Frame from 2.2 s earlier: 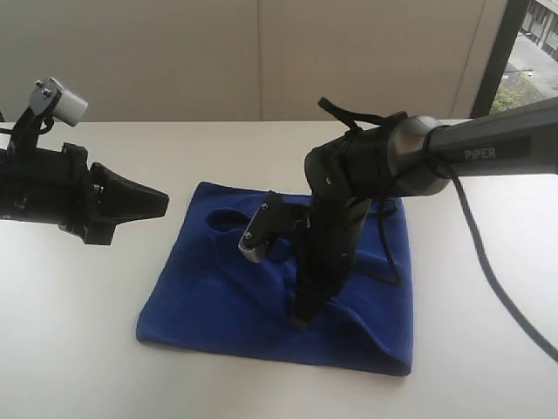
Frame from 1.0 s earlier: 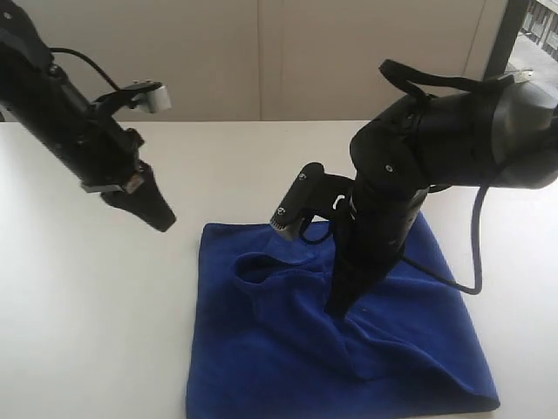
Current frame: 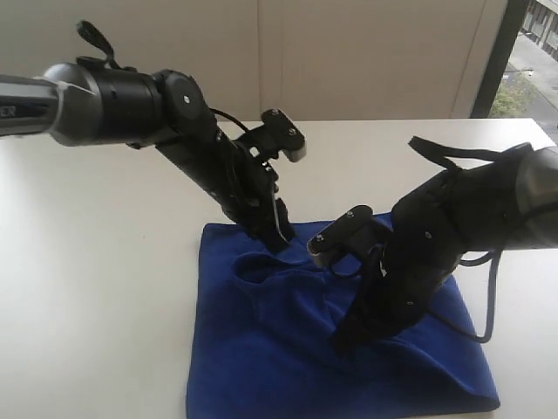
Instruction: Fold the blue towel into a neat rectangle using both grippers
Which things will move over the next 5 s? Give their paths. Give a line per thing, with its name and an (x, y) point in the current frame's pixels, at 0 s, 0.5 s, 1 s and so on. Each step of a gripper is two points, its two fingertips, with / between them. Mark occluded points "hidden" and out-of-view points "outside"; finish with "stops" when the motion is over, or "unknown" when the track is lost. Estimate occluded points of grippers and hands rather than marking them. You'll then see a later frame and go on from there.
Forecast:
robot's left gripper: (281, 219)/(295, 240) (290, 240)/(300, 266) (277, 255)/(283, 281) (279, 258)/(283, 272) (281, 255)/(285, 262) (269, 238)/(284, 261) (280, 232)/(292, 250) (295, 233)/(306, 256) (294, 232)/(300, 246) (294, 243)/(295, 245) (261, 230)/(262, 233)

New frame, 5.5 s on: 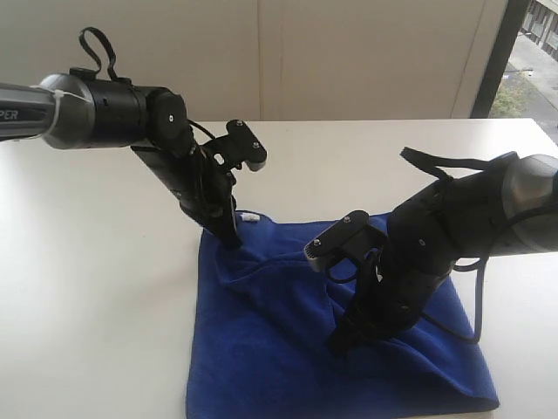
robot's left gripper: (235, 225)/(237, 227) (216, 227)/(218, 229) (217, 200)/(227, 210) (206, 214)/(233, 235) (201, 216)/(203, 218) (214, 220)/(216, 221) (215, 238)/(216, 239) (215, 238)/(216, 239) (215, 237)/(216, 239) (215, 227)/(216, 229) (213, 228)/(214, 230)
robot's right gripper: (368, 332)/(368, 332) (368, 332)/(368, 332) (368, 332)/(368, 332) (367, 309)/(367, 309) (327, 268)/(336, 259) (284, 300)/(301, 263) (288, 257)/(313, 230) (304, 255)/(326, 242) (313, 271)/(329, 253) (313, 280)/(324, 270) (317, 277)/(319, 275)

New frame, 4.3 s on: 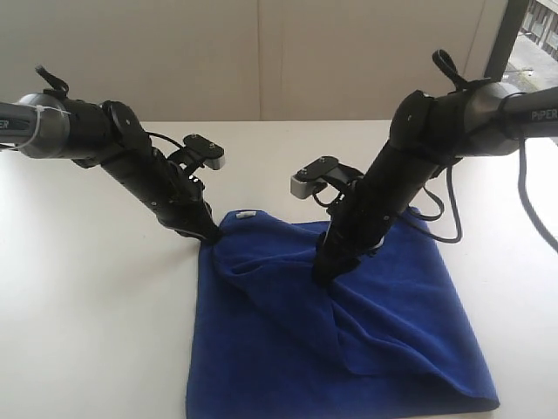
blue towel: (331, 319) (331, 319) (331, 319) (332, 319) (333, 320) (331, 322) (324, 327) (315, 331) (307, 336) stops
robot's left gripper: (215, 237)/(216, 239) (214, 230)/(215, 231) (213, 233)/(214, 235) (213, 232)/(215, 233) (213, 231)/(215, 233) (214, 231)/(215, 233) (214, 231)/(215, 233) (214, 231)/(215, 233) (214, 231)/(215, 233) (214, 231)/(215, 233) (209, 221)/(211, 222)
robot's right gripper: (312, 283)/(328, 267) (316, 278)/(321, 274) (312, 263)/(314, 261) (262, 297)/(262, 296) (218, 346)/(219, 345) (207, 362)/(208, 361) (176, 389)/(177, 388) (161, 412)/(161, 411) (142, 400)/(143, 398) outside/(148, 384) (211, 417)/(222, 379)

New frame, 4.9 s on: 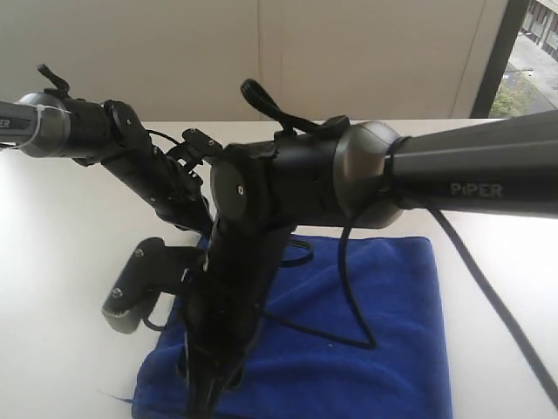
blue towel: (305, 334) (305, 333) (320, 338) (327, 340) stops
robot's left gripper: (212, 229)/(214, 230) (181, 205)/(183, 207) (188, 213)/(190, 214) (214, 237)/(225, 240) (208, 256)/(221, 262) (202, 265)/(216, 270) (215, 262)/(229, 265) (217, 255)/(231, 258) (212, 258)/(226, 262) (218, 254)/(232, 257) (216, 254)/(229, 258)
robot's right gripper: (186, 404)/(200, 361) outside/(273, 405) outside outside outside outside stops

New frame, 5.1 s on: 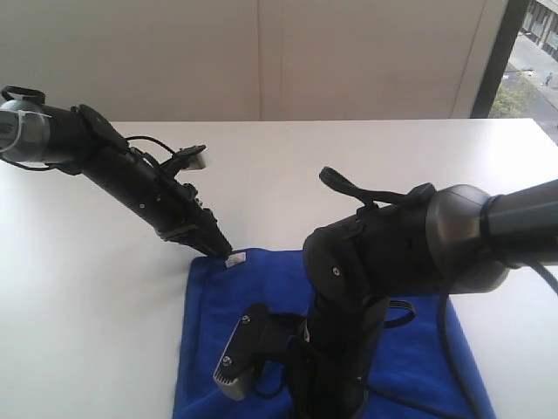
robot's left gripper: (219, 254)/(232, 257) (223, 257)/(237, 261) (236, 258)/(249, 265) (240, 259)/(244, 262) (237, 258)/(239, 259) (234, 253)/(242, 268) (241, 258)/(247, 273) (240, 256)/(247, 271) (237, 247)/(244, 262) (209, 251)/(218, 265) (217, 252)/(231, 262)

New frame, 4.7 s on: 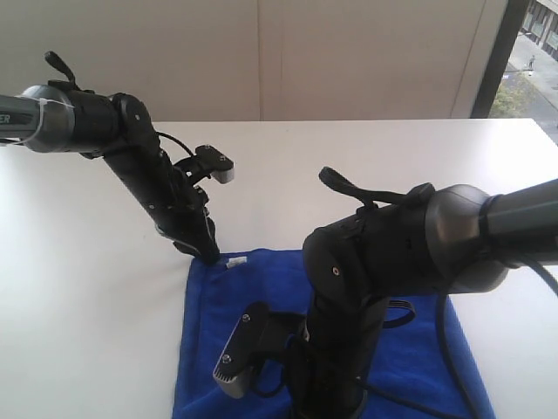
robot's left gripper: (208, 251)/(219, 264) (217, 253)/(231, 262) (202, 264)/(218, 269) (213, 272)/(230, 275) (199, 270)/(216, 274) (196, 255)/(216, 260) (206, 276)/(226, 279) (203, 282)/(224, 284) (217, 274)/(225, 274) (214, 269)/(216, 269) (201, 254)/(203, 255)
robot's right gripper: outside outside outside outside outside outside outside outside outside/(303, 408) (312, 367)/(320, 349) (274, 293)/(284, 280)

